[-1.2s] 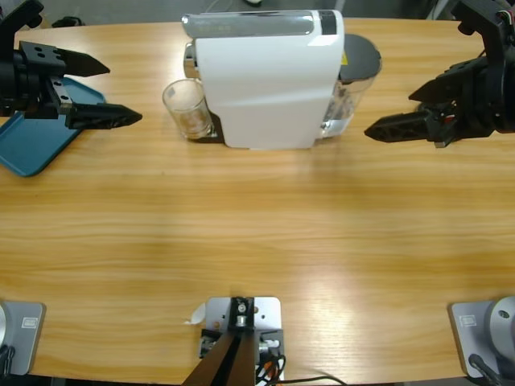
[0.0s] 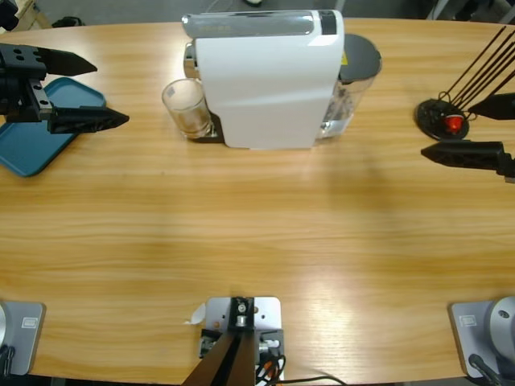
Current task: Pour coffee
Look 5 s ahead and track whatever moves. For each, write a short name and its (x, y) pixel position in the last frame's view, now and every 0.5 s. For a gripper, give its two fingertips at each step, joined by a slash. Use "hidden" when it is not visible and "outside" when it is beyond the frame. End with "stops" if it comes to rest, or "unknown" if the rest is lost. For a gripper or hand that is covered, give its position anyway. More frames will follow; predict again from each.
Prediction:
robot's left gripper: (71, 59)/(100, 112) (70, 58)/(99, 111) (69, 58)/(98, 110) (66, 57)/(95, 110) (63, 55)/(93, 108) (54, 52)/(84, 106) (54, 52)/(83, 111) (69, 62)/(96, 119) (137, 77)/(156, 123) (149, 74)/(170, 115) (155, 67)/(175, 107)
robot's right gripper: (449, 147)/(497, 106) (457, 148)/(506, 107) (457, 152)/(507, 112) (470, 138)/outside (469, 139)/outside (469, 139)/outside (467, 140)/outside (466, 142)/outside (464, 144)/outside (463, 144)/outside (457, 148)/(511, 110)

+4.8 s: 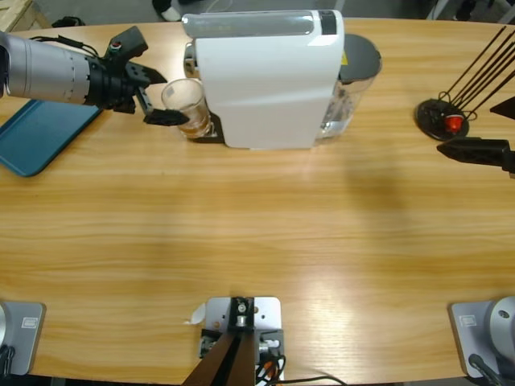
clear glass cup: (188, 109) (186, 106) (186, 107) (186, 107) (163, 100) (82, 100) (32, 101) (39, 103) (45, 103) stops
robot's left gripper: (154, 74)/(174, 113) (163, 75)/(180, 111) (178, 90)/(178, 90) (180, 91)/(180, 91) (162, 73)/(162, 73) (74, 80)/(74, 80) outside (24, 87)/(24, 87) (7, 86)/(51, 94) (9, 90)/(55, 99) outside/(9, 112)
robot's right gripper: (462, 145)/outside (456, 148)/(510, 110) (456, 148)/(510, 110) (456, 148)/(510, 110) (456, 148)/(510, 110) (456, 148)/(510, 110) (455, 149)/(508, 111) (439, 157)/(490, 121) (439, 158)/(490, 121) (435, 162)/(483, 124) (438, 160)/(488, 121)

